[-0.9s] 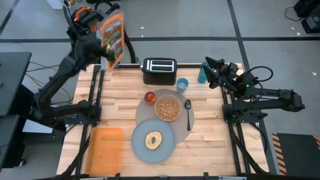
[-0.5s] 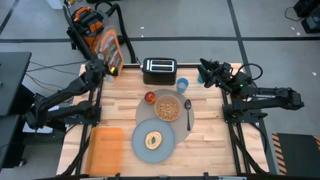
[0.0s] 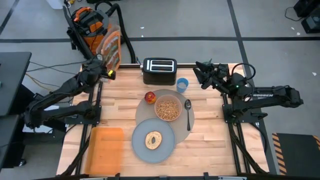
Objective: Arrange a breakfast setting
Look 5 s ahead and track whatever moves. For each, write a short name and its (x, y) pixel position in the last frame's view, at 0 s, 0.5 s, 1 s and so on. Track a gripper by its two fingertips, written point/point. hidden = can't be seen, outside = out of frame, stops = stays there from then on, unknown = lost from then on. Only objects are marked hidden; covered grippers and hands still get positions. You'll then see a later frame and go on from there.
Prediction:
orange cereal box: (109, 55) (106, 62) (105, 64) (105, 66) stops
robot's left gripper: (106, 62)/(107, 62) (105, 69)/(105, 69) (99, 70)/(104, 71) (94, 61)/(102, 62) (101, 56)/(108, 59) (129, 80)/(129, 81) (132, 90)/(132, 92) (126, 107)/(126, 109) (128, 108)/(128, 110) (124, 106)/(124, 107) (125, 106)/(125, 108)
robot's right gripper: (193, 68)/(196, 62) (190, 68)/(194, 62) (190, 69)/(193, 63) (190, 69)/(193, 63) (194, 72)/(195, 63) (199, 82)/(199, 82) (189, 82)/(189, 80) (190, 97)/(190, 94) (200, 95)/(199, 93) (202, 96)/(202, 94) (200, 99)/(200, 97)

